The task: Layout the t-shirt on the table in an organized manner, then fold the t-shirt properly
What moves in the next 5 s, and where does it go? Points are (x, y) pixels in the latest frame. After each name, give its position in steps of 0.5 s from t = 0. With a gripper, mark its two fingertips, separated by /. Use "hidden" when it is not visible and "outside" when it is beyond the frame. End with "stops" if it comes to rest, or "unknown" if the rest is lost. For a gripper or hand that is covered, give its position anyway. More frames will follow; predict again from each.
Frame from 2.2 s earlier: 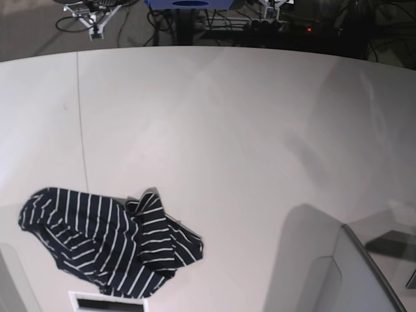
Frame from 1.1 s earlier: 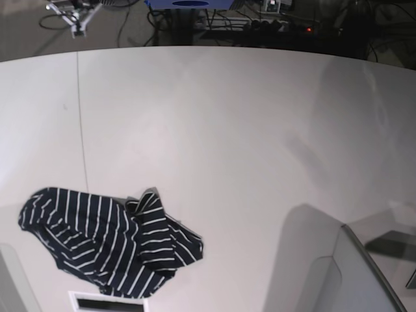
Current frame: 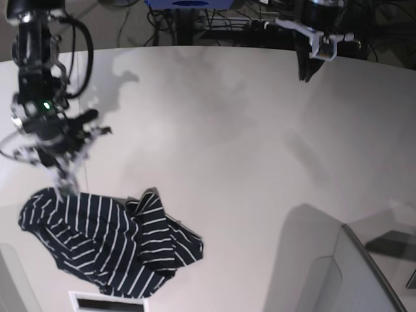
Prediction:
navy striped t-shirt: (110, 240) (110, 240) (110, 240) (110, 240) (110, 240) (110, 237) (110, 231) (108, 223) (104, 204) (100, 186) (107, 182)
robot's left gripper: (305, 76)/(304, 76) (313, 85)/(312, 85) (312, 87)/(311, 87) (309, 83)/(308, 83) (309, 85)/(308, 85) (309, 85)/(308, 84) (309, 85)/(308, 85) (309, 91)/(308, 91) (324, 97)/(323, 97) (311, 110)/(310, 110) (293, 111)/(293, 111)
robot's right gripper: (87, 163)/(79, 165) (158, 197)/(127, 212) (158, 218)/(129, 231) (138, 225)/(137, 226) (151, 215)/(136, 222) (132, 227)/(129, 228) (142, 216)/(141, 216) (142, 148)/(141, 149) (119, 108)/(118, 108) (142, 72)/(141, 73) (185, 74)/(184, 75)

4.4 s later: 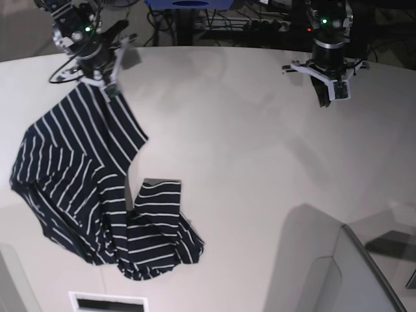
navy striped t-shirt: (99, 187) (106, 183) (110, 180) (109, 180) (109, 180) (109, 180) (109, 180) (130, 183) (151, 184) (158, 182) (172, 182)
robot's left gripper: (321, 103)/(321, 103) (293, 113)/(292, 113) (296, 131)/(295, 131) (231, 180)/(230, 180) (191, 197)/(169, 187) (205, 205)/(184, 196) (207, 194)/(206, 194) (280, 187)/(279, 187) (318, 173)/(317, 172) (337, 174)/(336, 173) (362, 186)/(360, 186)
robot's right gripper: (120, 75)/(119, 75) (191, 77)/(191, 77) (127, 83)/(127, 83) (129, 82)/(128, 82) (129, 82)/(128, 82) (128, 82)/(127, 83) (128, 82)/(127, 83) (115, 83)/(114, 84) (64, 108)/(64, 108) (38, 121)/(37, 121) (76, 117)/(55, 129)

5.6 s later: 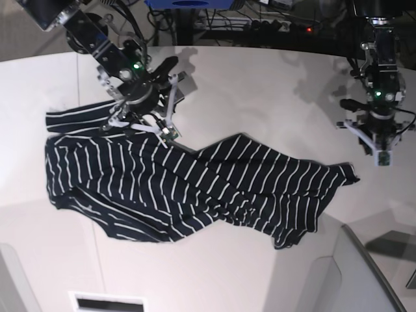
navy striped t-shirt: (174, 181) (174, 182) (173, 178) (165, 162) (162, 159) (161, 159) (160, 158) (159, 157) stops
robot's left gripper: (374, 151)/(368, 151) (397, 132)/(391, 133) (395, 129)/(389, 131) (385, 135)/(368, 136) (344, 195)/(315, 192) (335, 208)/(308, 211) (312, 226)/(295, 203) (276, 225)/(263, 201) (280, 205)/(269, 180) (286, 197)/(281, 185) (284, 187)/(276, 169)
robot's right gripper: (176, 112)/(155, 126) (168, 127)/(147, 138) (152, 128)/(151, 128) (122, 105)/(121, 105) (121, 102)/(120, 102) (120, 103)/(119, 103) (119, 103)/(119, 104) (116, 104)/(115, 104) (112, 101)/(111, 101) stops

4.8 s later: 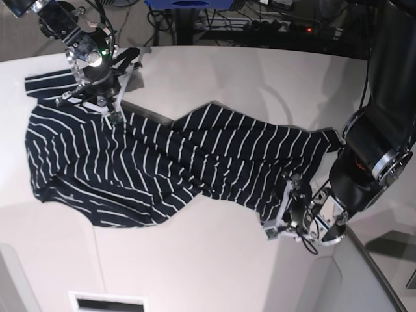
navy striped t-shirt: (157, 155) (157, 155) (159, 152) (159, 151) (159, 151) (159, 151) (159, 152) (161, 153) (182, 166) (179, 162) (164, 150)
robot's left gripper: (288, 210)/(278, 187) (286, 180)/(277, 163) (306, 195)/(299, 175) (311, 209)/(303, 191) (298, 202)/(290, 183) (294, 188)/(287, 169) (292, 181)/(290, 175) (297, 191)/(297, 190) (317, 236)/(316, 234) (332, 188)/(331, 186) (315, 108)/(314, 107)
robot's right gripper: (112, 101)/(111, 101) (112, 108)/(111, 108) (112, 108)/(111, 109) (112, 108)/(111, 109) (112, 108)/(111, 108) (112, 108)/(111, 108) (112, 108)/(111, 108) (111, 113)/(111, 114) (94, 157)/(93, 157) (83, 144)/(82, 144) (84, 109)/(83, 109)

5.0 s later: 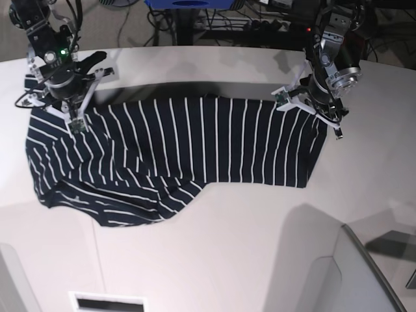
navy striped t-shirt: (164, 150) (161, 150) (160, 147) (161, 142) (160, 141) (158, 143) (156, 144) (153, 141) (150, 135) (168, 147) (182, 169)
robot's left gripper: (315, 108)/(314, 107) (342, 138)/(341, 137) (355, 126)/(354, 125) (354, 123)/(354, 122) (356, 123)/(355, 122) (355, 123)/(355, 122) (357, 132)/(357, 131) (344, 156)/(343, 154) (339, 160)/(338, 158) (348, 215)/(347, 214) (368, 268)/(367, 267)
robot's right gripper: (84, 109)/(83, 109) (66, 122)/(66, 123) (123, 80)/(122, 81) (87, 136)/(54, 137) (56, 127)/(35, 122) (69, 123)/(49, 119) (48, 122)/(47, 122) (14, 135)/(14, 135) outside outside outside

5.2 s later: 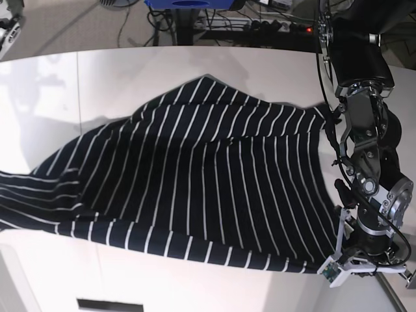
navy striped t-shirt: (184, 177) (168, 155) (176, 170) (177, 180) (181, 187) (183, 188) (183, 188) (183, 188) (177, 182) (171, 175) (172, 175)
robot's left gripper: (369, 270)/(368, 269) (353, 235)/(352, 234) (347, 247)/(346, 246) (325, 261)/(324, 260) (321, 294)/(311, 288) (344, 268)/(310, 254) (325, 201)/(291, 181) (302, 146)/(301, 146) (296, 126)/(296, 126) (298, 145)/(298, 145) (284, 147)/(283, 147)
robot's right gripper: outside outside (16, 245)/(15, 245) (45, 268)/(44, 268) (62, 295)/(35, 292) (19, 241)/outside (57, 177)/(23, 173) (94, 162)/(60, 160) (107, 170)/(88, 167) (88, 155)/(87, 155) (116, 174)/(115, 174)

